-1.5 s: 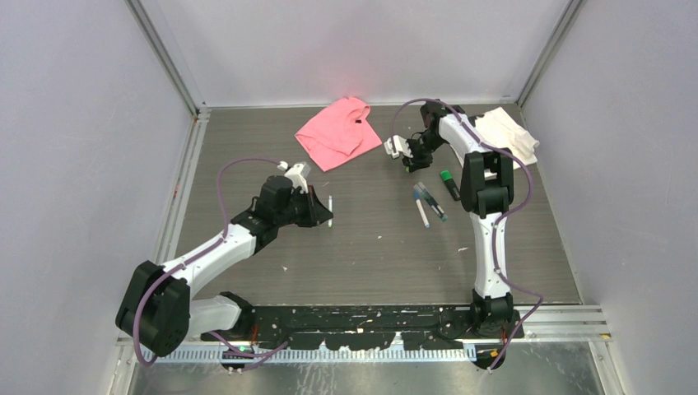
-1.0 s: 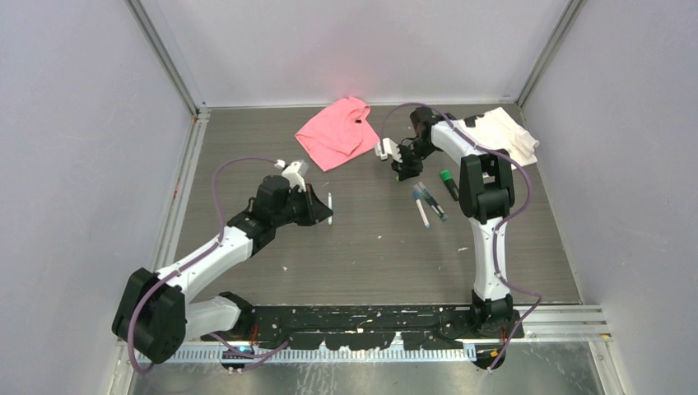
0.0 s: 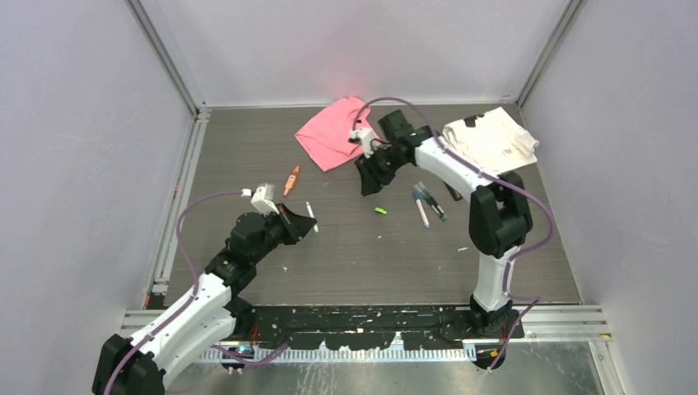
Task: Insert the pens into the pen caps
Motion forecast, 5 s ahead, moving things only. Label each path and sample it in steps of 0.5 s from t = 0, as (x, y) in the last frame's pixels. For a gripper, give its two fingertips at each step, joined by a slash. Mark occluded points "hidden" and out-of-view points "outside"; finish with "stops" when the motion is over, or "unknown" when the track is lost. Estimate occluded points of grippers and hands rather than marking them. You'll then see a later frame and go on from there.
white pen: (312, 216) (332, 194) (353, 171) (358, 166) (360, 165) (361, 164) (363, 163) (368, 171) (374, 180) hidden hidden
robot's left gripper: (312, 219)/(313, 219) (329, 202)/(330, 202) (354, 171)/(355, 171) (364, 171)/(365, 172) (363, 167)/(364, 168) (362, 166)/(363, 166) (346, 161)/(357, 166) (353, 162)/(364, 165) (372, 164)/(373, 164) (370, 158)/(371, 158) (371, 154)/(372, 154)
robot's right gripper: (364, 194)/(370, 186) (387, 220)/(388, 204) (363, 200)/(365, 176) (355, 186)/(359, 168) (357, 190)/(361, 173) (357, 180)/(358, 178) (364, 181)/(364, 178) (369, 193)/(369, 190) (370, 195)/(370, 192) (363, 187)/(364, 180) (359, 178)/(359, 176)

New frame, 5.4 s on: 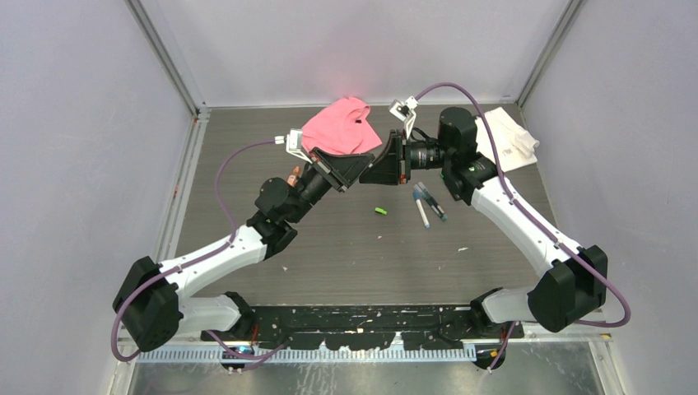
white pen: hidden hidden (389, 174) (419, 187) (426, 195) stops
lime green pen cap: (381, 211) (381, 211) (381, 211) (381, 211) (381, 211) (381, 211) (381, 211) (376, 215) (364, 222) (342, 228) (340, 228)
robot's left gripper: (371, 154)/(371, 154) (370, 154)/(371, 154) (339, 162)/(349, 160) (354, 202)/(359, 197) (370, 213)/(375, 206) (373, 221)/(383, 208) (373, 217)/(381, 207) (375, 216)/(379, 210) (364, 219)/(367, 217) (337, 228)/(344, 227) (338, 228)/(344, 228)
robot's right gripper: (359, 179)/(359, 177) (360, 182)/(360, 180) (380, 187)/(380, 185) (413, 198)/(415, 197) (420, 207)/(422, 206) stops

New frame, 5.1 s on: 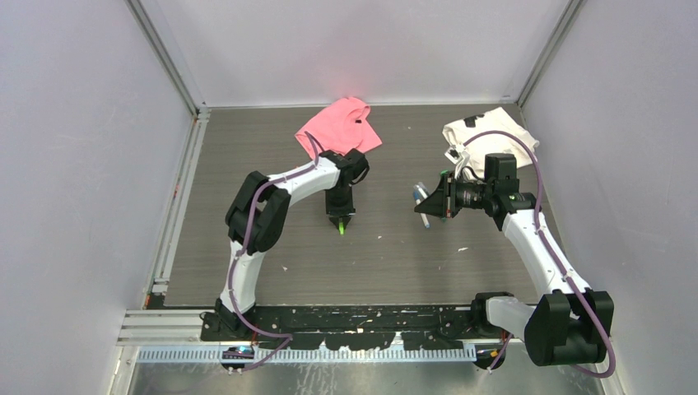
white pen: (426, 195) (425, 204) (417, 186) (410, 168) (399, 149) (395, 145) (395, 144) (396, 144) (398, 146) (398, 143) (399, 151)
lime green pen cap: (340, 228) (347, 216) (362, 170) (375, 131) (378, 127) (380, 127) (382, 128) (384, 129) (389, 132) (390, 128) (395, 138)
robot's left gripper: (340, 228)/(343, 228) (343, 219)/(345, 219) (362, 151)/(363, 151) (372, 124)/(372, 124) (373, 120)/(373, 120) (377, 121)/(377, 121) (378, 121)/(378, 122) (382, 123)/(382, 123) (389, 129)/(390, 130) (393, 125)/(394, 126) (401, 139)/(402, 140)
robot's right gripper: (416, 208)/(417, 207) (417, 217)/(417, 215) (418, 202)/(418, 198) (398, 175)/(399, 172) (389, 158)/(390, 155) (384, 160)/(385, 158) (385, 159)/(386, 156) (384, 158)/(385, 156) (386, 162)/(387, 160) (385, 153)/(386, 151) (388, 168)/(389, 166)

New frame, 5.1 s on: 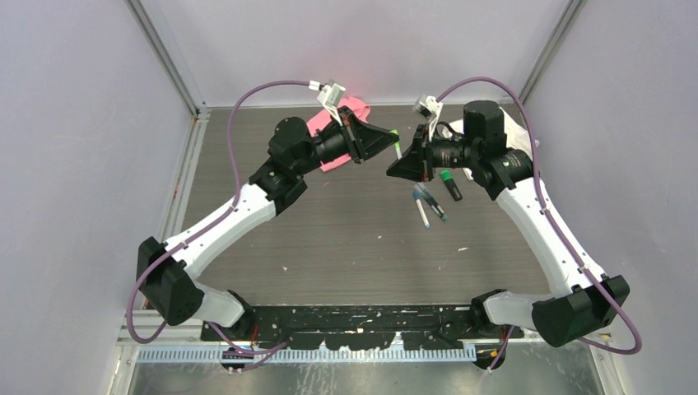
white pen: (399, 153) (398, 168) (401, 187) (410, 203) (413, 206) hidden hidden hidden (413, 206) stops
lime green pen cap: (396, 140) (393, 153) (396, 173) (404, 192) (407, 195) (409, 191) (409, 189) (405, 193) stops
robot's left gripper: (399, 141)/(400, 142) (390, 162)/(394, 163) (366, 162)/(378, 167) (324, 180)/(347, 183) (307, 204)/(332, 204) (301, 208)/(326, 206) (294, 211)/(319, 208) (282, 212)/(306, 205) (278, 187)/(295, 182) (281, 187)/(297, 185) (286, 184)/(297, 185)
robot's right gripper: (387, 169)/(388, 166) (386, 186)/(387, 184) (393, 204)/(393, 201) (405, 218)/(407, 216) (411, 224)/(413, 223) (410, 215)/(413, 214) (412, 211)/(419, 210) (416, 197)/(426, 195) (413, 204)/(421, 202) stops

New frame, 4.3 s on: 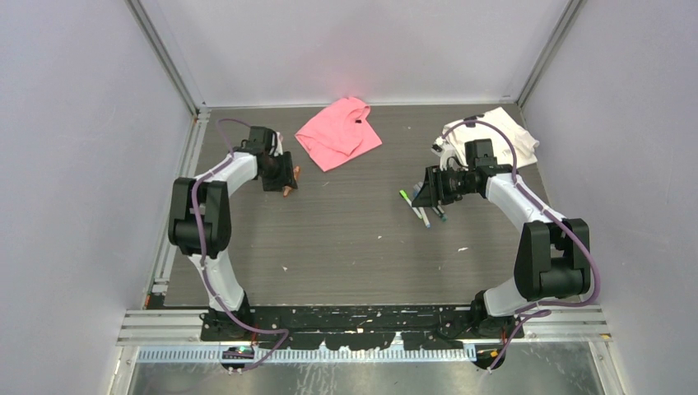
orange highlighter: (291, 181) (296, 187) (301, 192) (306, 198) (333, 200) (368, 201) (383, 203) stops
robot's left gripper: (283, 189)/(296, 186) (282, 186)/(297, 185) (288, 184)/(298, 185) (292, 192)/(298, 192) (339, 203)/(345, 205) (374, 203)/(380, 205) (380, 205)/(386, 207) stops
robot's right gripper: (413, 204)/(421, 202) (412, 204)/(421, 202) (412, 204)/(420, 202) (410, 204)/(417, 202) (406, 201)/(412, 200) (392, 197)/(399, 198) (385, 192)/(395, 194) (386, 185)/(392, 188) stops

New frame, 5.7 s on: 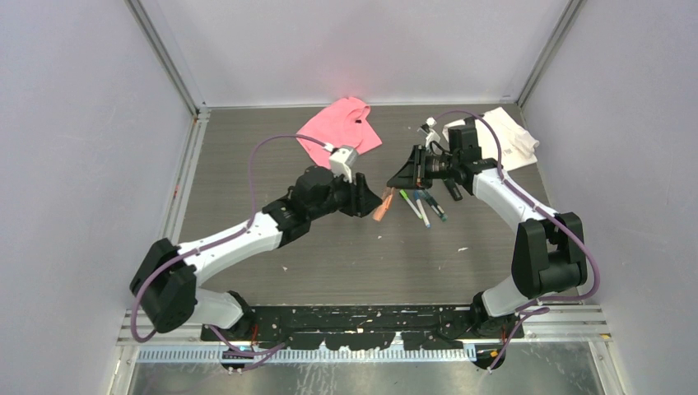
orange highlighter: (383, 205) (386, 204) (388, 205) (389, 201) (389, 202) (390, 203) (391, 204) (393, 205) (391, 208) (388, 225) (386, 223)
robot's left gripper: (369, 195)/(381, 199) (360, 212)/(373, 220) (373, 214)/(381, 227) (388, 210)/(393, 223) (397, 215)/(398, 223) (398, 217)/(399, 221) (400, 216)/(400, 219) (399, 220)/(399, 222) (396, 223)/(396, 224) (392, 200)/(393, 201) (384, 191)/(386, 191)
robot's right gripper: (389, 184)/(391, 185) (388, 183)/(390, 184) (389, 183)/(390, 184) (389, 183)/(389, 184) (388, 182)/(389, 182) (391, 183)/(391, 182) (393, 189)/(394, 187) (392, 193)/(393, 192) (391, 197)/(391, 195) (392, 206)/(394, 206) (393, 198)/(394, 199)

